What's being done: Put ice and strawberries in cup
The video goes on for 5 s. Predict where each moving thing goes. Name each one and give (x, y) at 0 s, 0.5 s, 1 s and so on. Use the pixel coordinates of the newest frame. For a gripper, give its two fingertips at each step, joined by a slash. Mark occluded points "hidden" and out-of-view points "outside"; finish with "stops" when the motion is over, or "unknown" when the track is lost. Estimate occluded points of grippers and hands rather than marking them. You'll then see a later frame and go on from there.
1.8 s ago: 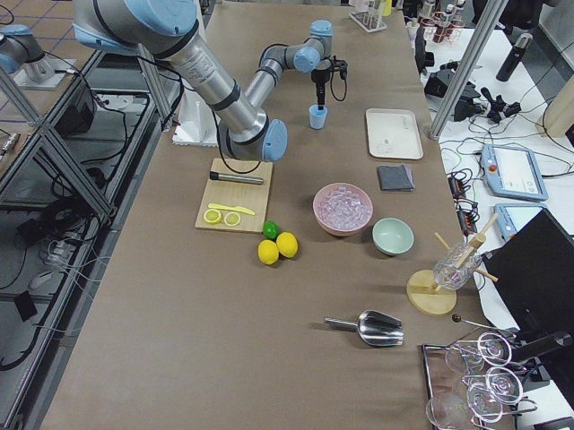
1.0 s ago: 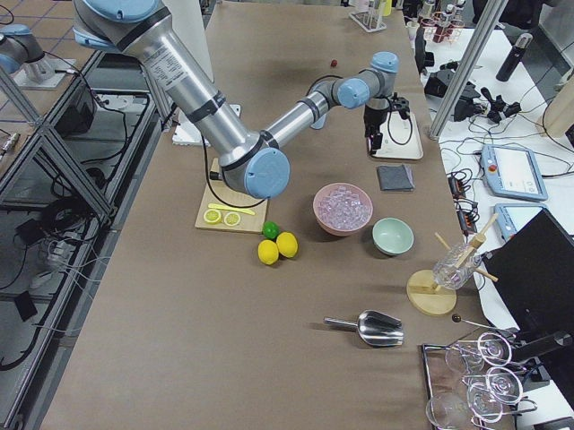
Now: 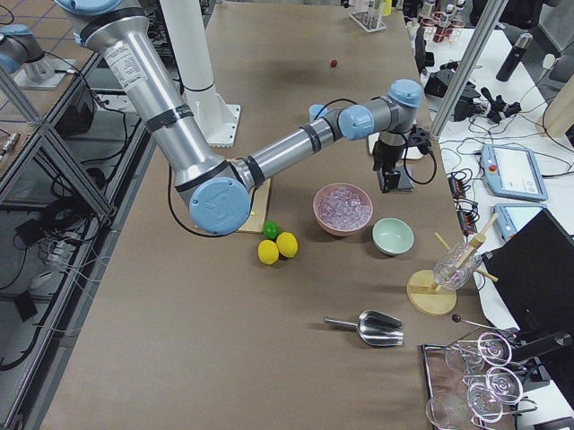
robot's left gripper: outside/(346, 5) outside/(345, 6) outside/(346, 5) (358, 4)/(355, 13) (361, 13)/(359, 23) (350, 31)/(348, 40) (339, 53)/(337, 62) (331, 56)/(329, 65) (331, 60)/(329, 66) stops
robot's right gripper: (376, 172)/(385, 192) (365, 153)/(374, 172) (358, 149)/(367, 169) (364, 155)/(372, 175) (366, 155)/(375, 175) (364, 153)/(374, 172) (363, 152)/(373, 172) (363, 151)/(373, 171) (360, 153)/(370, 172) stops

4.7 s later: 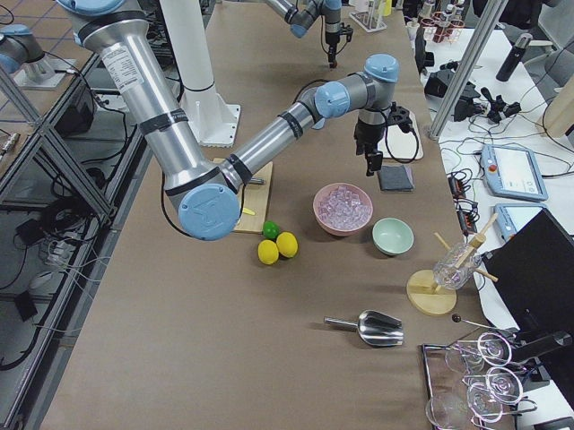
small red strawberry: (334, 64) (337, 63) (340, 62) (348, 61) (341, 71) (329, 85) (323, 92) hidden hidden hidden hidden
robot's left gripper: (332, 61)/(331, 66) (334, 60)/(333, 64) (340, 60)/(339, 64) (349, 60)/(349, 63) (347, 62)/(347, 66) (334, 78)/(334, 81) (311, 99)/(312, 103) (306, 104)/(306, 108) (317, 99)/(317, 103) stops
robot's right gripper: (359, 156)/(369, 175) (359, 155)/(369, 174) (358, 155)/(368, 174) (362, 162)/(371, 183) (376, 187)/(385, 209) (379, 191)/(388, 214) (381, 188)/(391, 210) (383, 185)/(393, 208) (383, 185)/(393, 207) (382, 182)/(392, 204) (380, 180)/(390, 202)

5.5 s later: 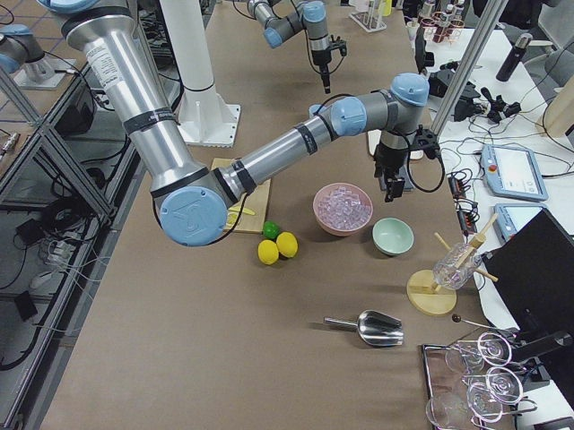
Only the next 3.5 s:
robot's left gripper: (326, 82)/(327, 92) (341, 61)/(343, 71) (352, 42)/(355, 51) (355, 28)/(358, 37) (357, 7)/(359, 16) outside outside outside

